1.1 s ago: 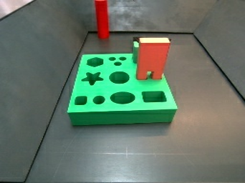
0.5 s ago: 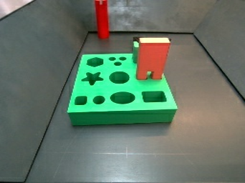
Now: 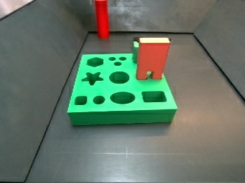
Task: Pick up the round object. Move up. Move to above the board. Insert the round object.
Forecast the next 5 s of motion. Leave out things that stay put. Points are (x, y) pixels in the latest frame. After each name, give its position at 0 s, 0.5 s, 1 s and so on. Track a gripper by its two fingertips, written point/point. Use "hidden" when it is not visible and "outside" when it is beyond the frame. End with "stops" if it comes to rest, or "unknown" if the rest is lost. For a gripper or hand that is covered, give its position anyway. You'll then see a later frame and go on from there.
red cylinder: (102, 19) (102, 19) (102, 19) (103, 18) (103, 17) (104, 15) (103, 10) (102, 6) (102, 2) stops
gripper: (115, 6)/(94, 5) (111, 9)/(91, 9) (113, 11)/(93, 10) (108, 11)/(99, 11) (108, 9)/(99, 9) (109, 7)/(100, 7) outside outside outside outside outside

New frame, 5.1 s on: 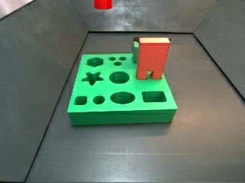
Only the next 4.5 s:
red cylinder: (103, 3) (109, 6) (117, 9) (123, 21) (120, 40) (121, 46) (121, 48) (122, 56) (124, 65) (126, 66)
green board with shaped holes: (121, 87) (121, 87) (121, 87) (121, 87) (121, 87) (121, 87) (121, 87) (122, 88) (124, 89) (126, 90)
red two-pronged block: (152, 60) (152, 60) (152, 60) (152, 60) (152, 60) (152, 60) (152, 60) (154, 60) (156, 61) (157, 62)
gripper: outside outside outside outside (130, 30)/(112, 28) (131, 36)/(114, 33) (131, 40)/(114, 38) (134, 50)/(117, 47) (134, 60)/(118, 57) (135, 61)/(120, 57)

